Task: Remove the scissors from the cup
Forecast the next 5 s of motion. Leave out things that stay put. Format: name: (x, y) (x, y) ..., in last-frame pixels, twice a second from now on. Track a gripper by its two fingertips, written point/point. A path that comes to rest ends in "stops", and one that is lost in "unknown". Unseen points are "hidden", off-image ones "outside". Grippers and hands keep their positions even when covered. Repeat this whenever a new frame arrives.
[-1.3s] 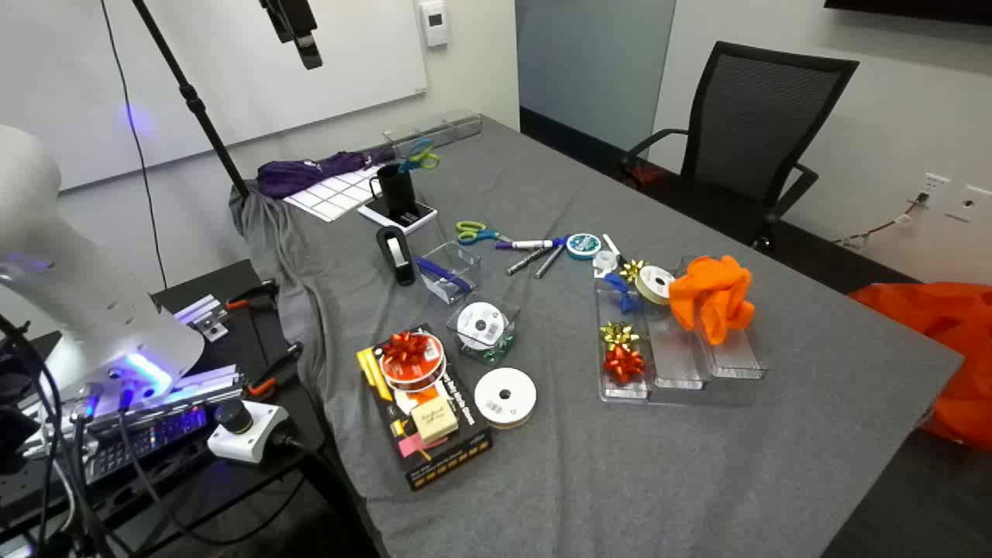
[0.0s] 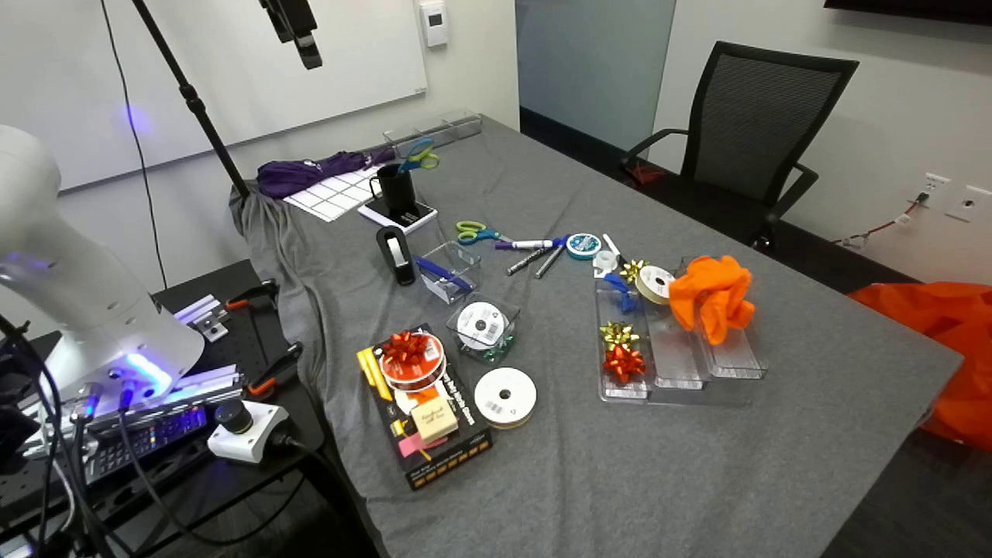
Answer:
gripper: (314, 67)/(290, 43) (313, 68)/(291, 44) (326, 76)/(312, 51) (360, 96)/(354, 73) (391, 114)/(386, 94) (406, 120)/(401, 102) (403, 122)/(401, 104) (391, 145)/(391, 128) (406, 161)/(403, 145) (421, 171)/(418, 157) (422, 176)/(419, 163)

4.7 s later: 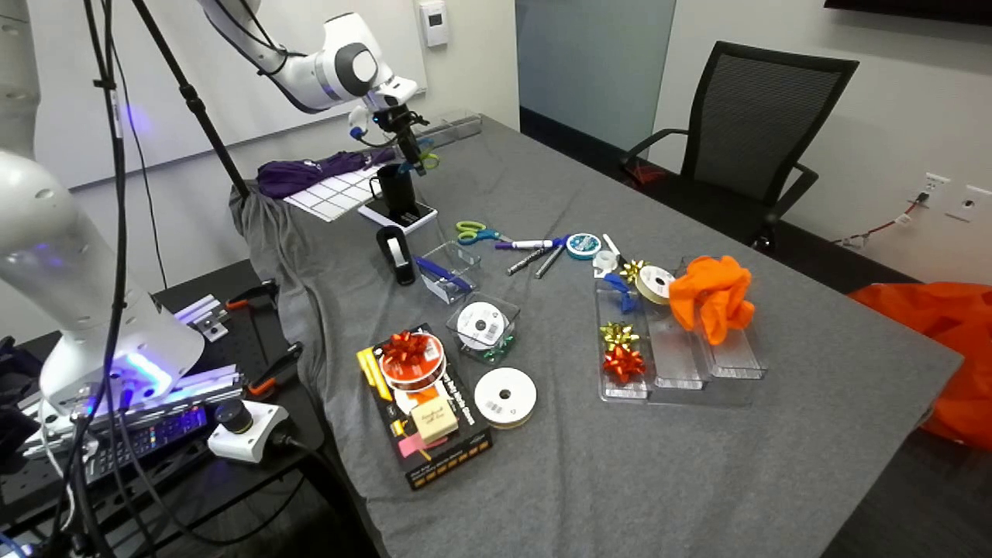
green and blue scissors: (414, 163) (414, 163) (414, 163) (414, 156) (414, 149) (415, 141) (428, 119) (442, 102) (477, 147) (494, 169) (510, 191)
gripper: (423, 173)/(419, 159) (421, 176)/(418, 163) (420, 177)/(419, 169) (419, 174)/(419, 172) (420, 169)/(419, 167) (417, 154)/(417, 152) (418, 124)/(419, 122) (446, 116)/(447, 113) (480, 157)/(482, 154) (484, 165)/(489, 161) (477, 158)/(493, 145)

